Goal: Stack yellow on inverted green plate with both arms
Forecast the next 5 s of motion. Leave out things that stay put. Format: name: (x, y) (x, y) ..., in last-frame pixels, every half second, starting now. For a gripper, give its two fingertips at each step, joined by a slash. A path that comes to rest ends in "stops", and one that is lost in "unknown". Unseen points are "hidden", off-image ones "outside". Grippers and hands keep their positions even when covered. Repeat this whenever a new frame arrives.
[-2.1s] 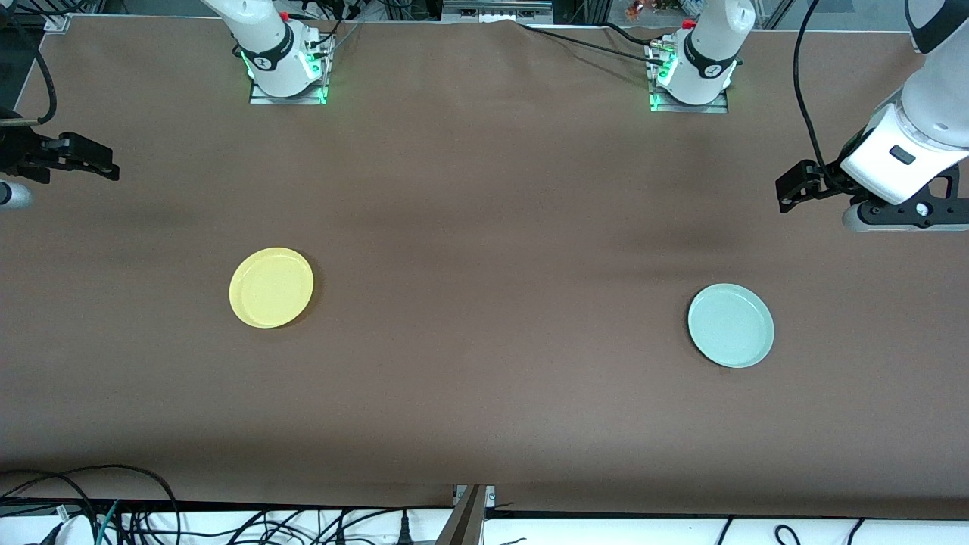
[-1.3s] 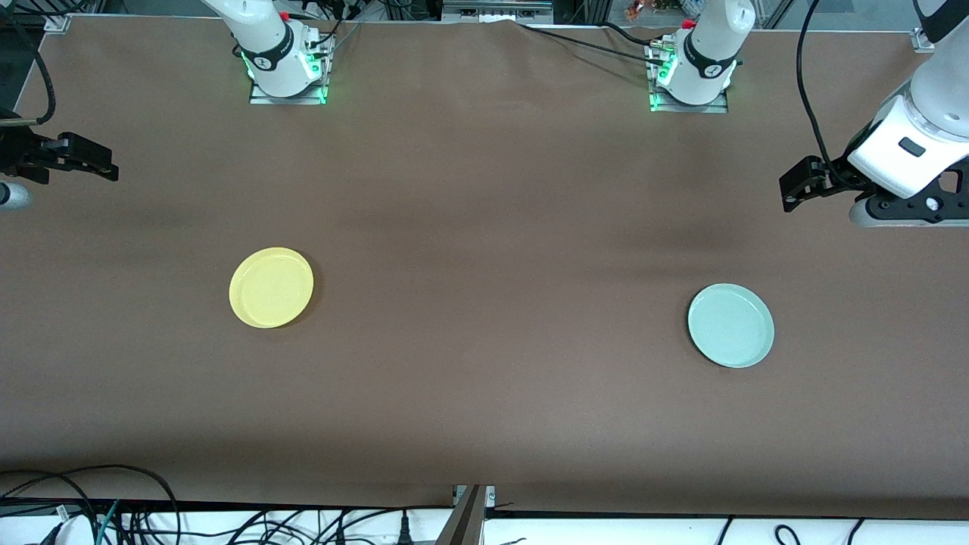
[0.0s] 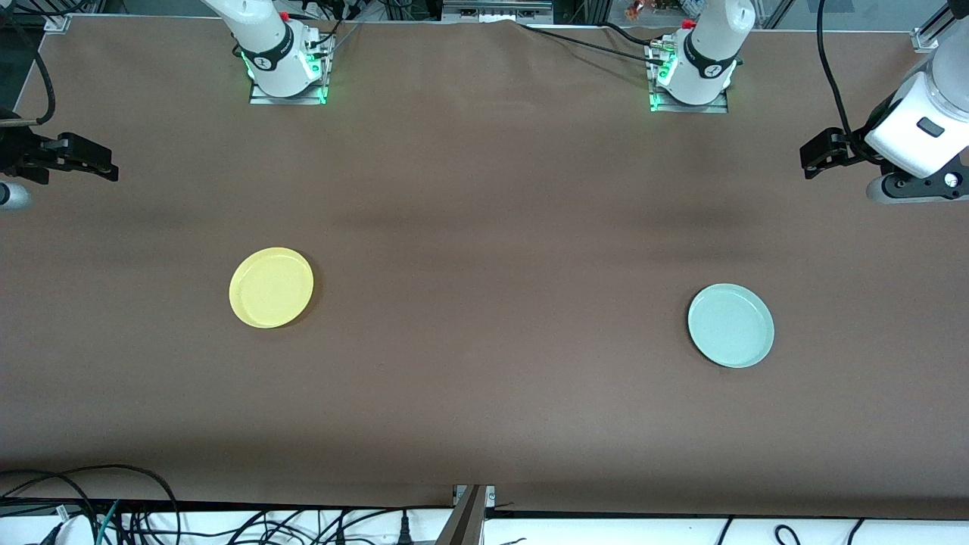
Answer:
pale green plate: (731, 325) (731, 325) (731, 325) (731, 325) (731, 325) (731, 325) (731, 325) (731, 325) (726, 329) (719, 333) (683, 330)
robot's left gripper: (810, 171)/(879, 167) (812, 195)/(875, 189) (788, 252)/(840, 249) (769, 300)/(812, 298) (761, 310)/(803, 308) (763, 322)/(797, 319) (763, 324)/(783, 322) (763, 323)/(776, 322) (767, 327)/(768, 327) (755, 339)/(757, 339) (752, 336)/(753, 336)

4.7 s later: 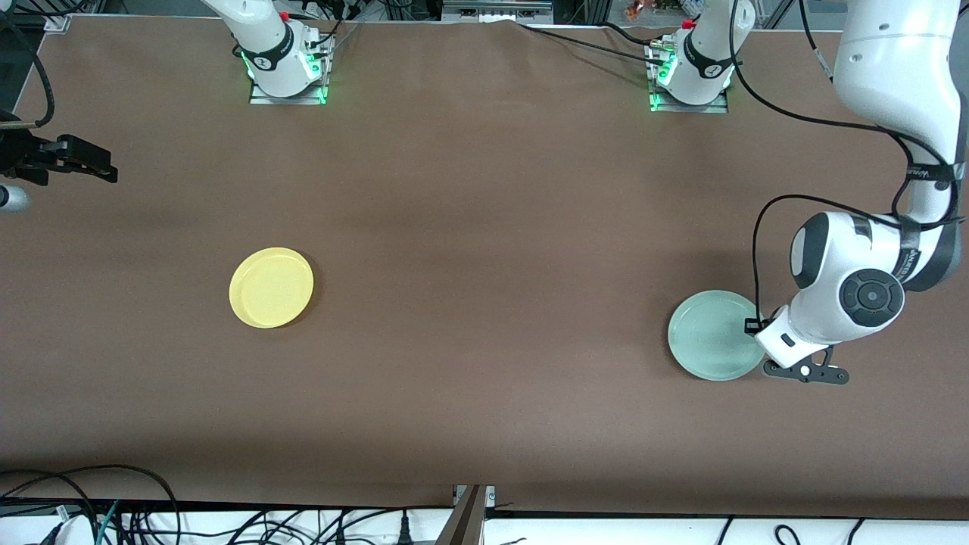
pale green plate: (716, 335) (655, 325) (595, 316) (545, 314) (521, 316) (505, 300) (487, 282) stops
robot's left gripper: (765, 337)/(766, 337) (692, 325)/(694, 325) (613, 311)/(614, 311) (548, 303)/(548, 303) (525, 306)/(525, 306) (500, 269)/(501, 269) (476, 250)/(489, 238) (453, 246)/(485, 234) (433, 261)/(470, 248) (455, 292)/(493, 270) (511, 315)/(548, 286)
robot's right gripper: (49, 179)/(112, 176) (49, 179)/(112, 176) (50, 180)/(113, 177) (67, 192)/(127, 189) (70, 200)/(128, 198) (139, 269)/(186, 269) (190, 288)/(229, 290) (208, 279)/(243, 283) (206, 277)/(241, 280) (215, 277)/(246, 279) (235, 278)/(240, 278)

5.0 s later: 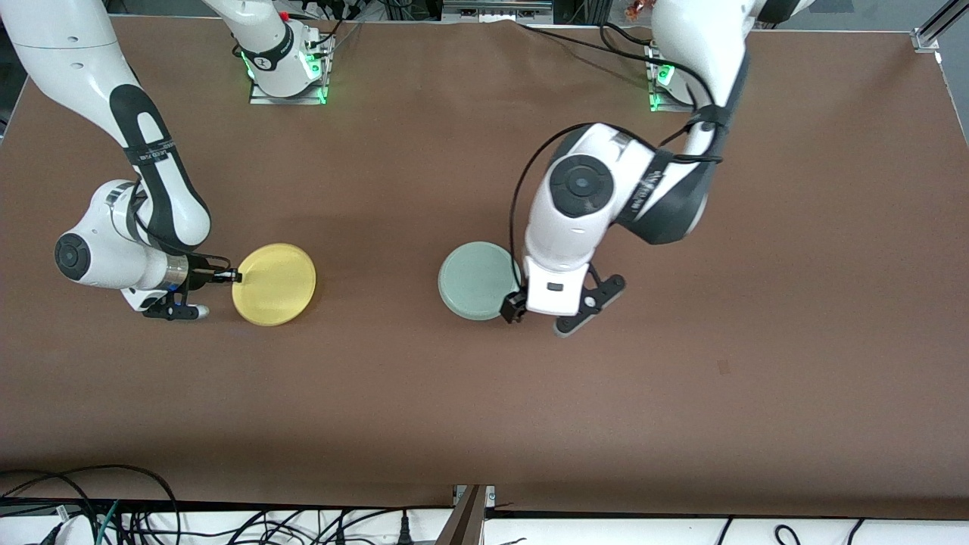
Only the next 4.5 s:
yellow plate: (274, 285) (286, 298) (352, 298) (425, 279) (475, 268) stops
robot's left gripper: (513, 315)/(551, 287) (585, 307)/(633, 287) (673, 275)/(730, 264) (755, 221)/(820, 220) (822, 198)/(886, 202) (823, 197)/(885, 201) (829, 206)/(892, 211) (849, 213)/(913, 216) (837, 226)/(901, 229) (836, 226)/(900, 230)
robot's right gripper: (236, 278)/(239, 278) (241, 293)/(242, 293) (305, 294)/(306, 294) (403, 266)/(404, 266) (438, 255)/(439, 255) (442, 259)/(442, 259) (421, 270)/(443, 274) (317, 288)/(360, 288) (189, 272)/(240, 269) (84, 199)/(147, 198)

